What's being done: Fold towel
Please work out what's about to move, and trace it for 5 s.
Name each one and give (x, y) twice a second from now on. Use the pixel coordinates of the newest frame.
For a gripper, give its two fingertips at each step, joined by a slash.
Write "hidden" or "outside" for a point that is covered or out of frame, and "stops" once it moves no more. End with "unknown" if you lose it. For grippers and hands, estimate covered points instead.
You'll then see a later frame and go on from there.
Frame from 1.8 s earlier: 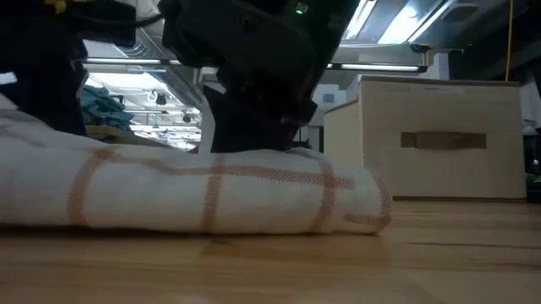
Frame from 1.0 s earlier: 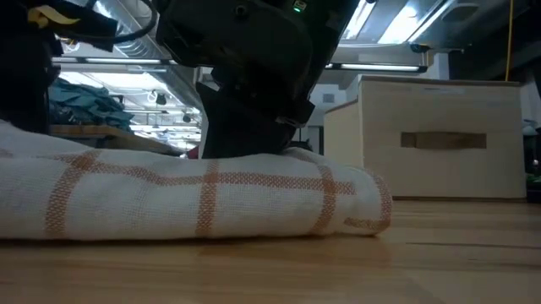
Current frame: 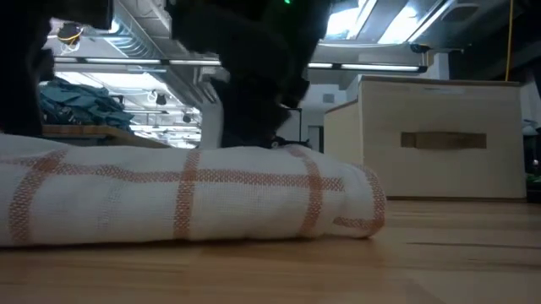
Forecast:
white towel with orange stripes: (156, 190) (156, 186) (154, 188) (154, 190) (156, 195) (159, 201) (161, 199) (161, 199) (161, 199) (160, 199) (155, 201)
robot's left gripper: (43, 147)/(43, 147) outside (3, 124)/(3, 124) (1, 116)/(1, 116) outside outside outside (40, 73)/(8, 53) (126, 116)/(113, 111) (147, 137)/(138, 134) (95, 193)/(77, 186)
robot's right gripper: (223, 163)/(225, 163) (261, 195)/(262, 193) (217, 127)/(219, 127) (227, 108)/(228, 110) (286, 207)/(286, 206) (285, 193)/(285, 192) (263, 35)/(264, 37) outside outside outside/(341, 58) outside/(319, 7)

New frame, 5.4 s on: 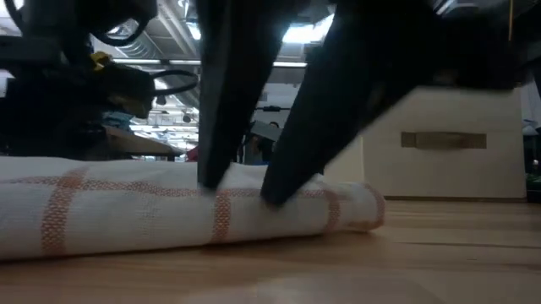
white towel with orange stripes: (144, 203) (118, 203) (93, 202) (68, 201) stops
robot's left gripper: (53, 209)/(29, 203) outside outside outside (7, 85)/outside (14, 19)/outside (40, 29)/outside (50, 27)/outside (80, 47)/(69, 10) (71, 87)/(78, 61) (73, 135)/(85, 121)
robot's right gripper: (215, 161)/(270, 177) (216, 195)/(246, 196) (221, 150)/(244, 151) (247, 124)/(271, 129) (291, 24)/(304, 30) outside outside outside (374, 14)/(379, 33) (316, 43)/(324, 66) (231, 75)/(247, 103)

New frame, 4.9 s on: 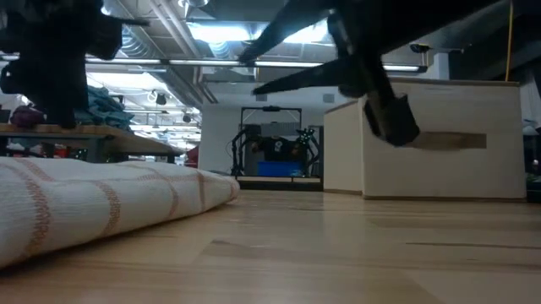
white towel with orange stripes: (68, 201) (68, 201) (68, 201) (68, 201) (69, 201) (72, 198) (86, 186) (100, 174) (149, 157) (142, 153) (144, 161)
robot's left gripper: (72, 126)/(83, 110) (84, 163)/(100, 155) (88, 181)/(106, 176) (93, 207)/(112, 198) (95, 210)/(113, 198) (99, 207)/(107, 201) (122, 184)/(122, 184) (145, 143)/(145, 143) (156, 121)/(157, 121) (162, 117)/(162, 117) (165, 133)/(165, 133)
robot's right gripper: (241, 55)/(254, 83) (183, 103)/(206, 133) (171, 150)/(197, 182) (174, 146)/(196, 177) (185, 168)/(207, 194) (181, 187)/(201, 209) (186, 170)/(187, 173) (173, 138)/(174, 139) (181, 105)/(181, 106) (179, 118)/(180, 118) (189, 133)/(189, 133)

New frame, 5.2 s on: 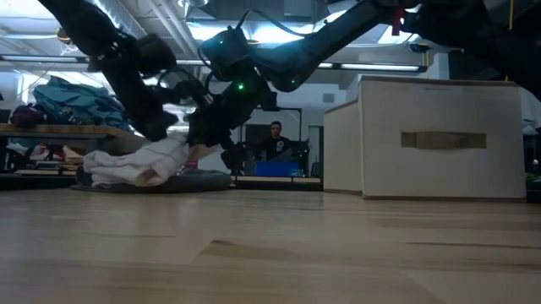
white towel with orange stripes: (145, 165) (151, 166) (149, 169) (149, 169) (152, 171) stops
robot's left gripper: (165, 147)/(167, 148) (174, 152)/(180, 156) (166, 134)/(172, 137) (142, 141)/(145, 141) (144, 154)/(144, 154) (131, 168)/(131, 168) (150, 132)/(150, 132) (147, 152)/(147, 152) (129, 188)/(129, 188) (144, 153)/(144, 153) (152, 91)/(152, 91)
robot's right gripper: (191, 136)/(192, 137) (183, 141)/(193, 154) (159, 128)/(174, 143) (163, 111)/(177, 126) (191, 164)/(207, 176) (179, 142)/(192, 156) (185, 141)/(197, 155) (187, 141)/(200, 155) (199, 151)/(212, 163) (199, 131)/(213, 142) (181, 79)/(194, 91)

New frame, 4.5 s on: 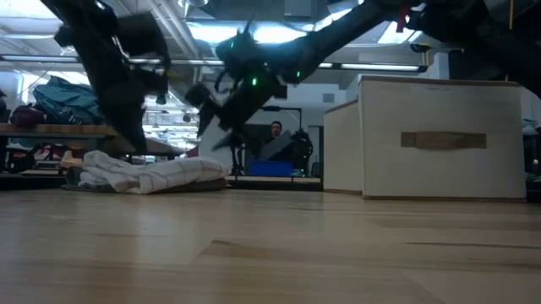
robot's left gripper: (144, 153)/(144, 153) (152, 91)/(152, 91) (139, 59)/(139, 59) (171, 14)/(171, 14) (197, 89)/(197, 88) (212, 88)/(212, 88) stops
robot's right gripper: (199, 131)/(213, 142) (181, 79)/(194, 91) (225, 45)/(240, 53) (371, 39)/(376, 51) outside outside outside outside outside outside outside

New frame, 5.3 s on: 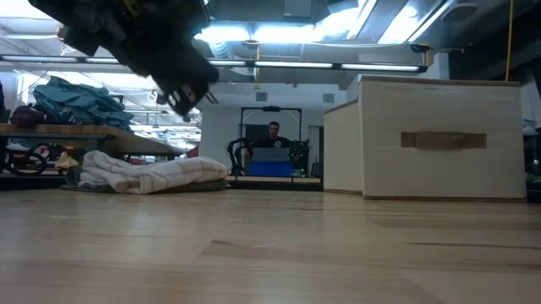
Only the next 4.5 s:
dark gray checked towel: hidden (434, 162) (321, 125) (284, 94) (287, 72) (252, 84) (259, 83) (256, 84) (285, 91) (290, 95)
robot's left gripper: (213, 76)/(213, 76) outside outside outside outside outside (149, 69)/(141, 53) (139, 121)/(128, 101) (176, 142)/(167, 118) (198, 149)/(198, 119)
robot's right gripper: outside (363, 83)/(363, 83) outside outside outside outside outside outside outside outside

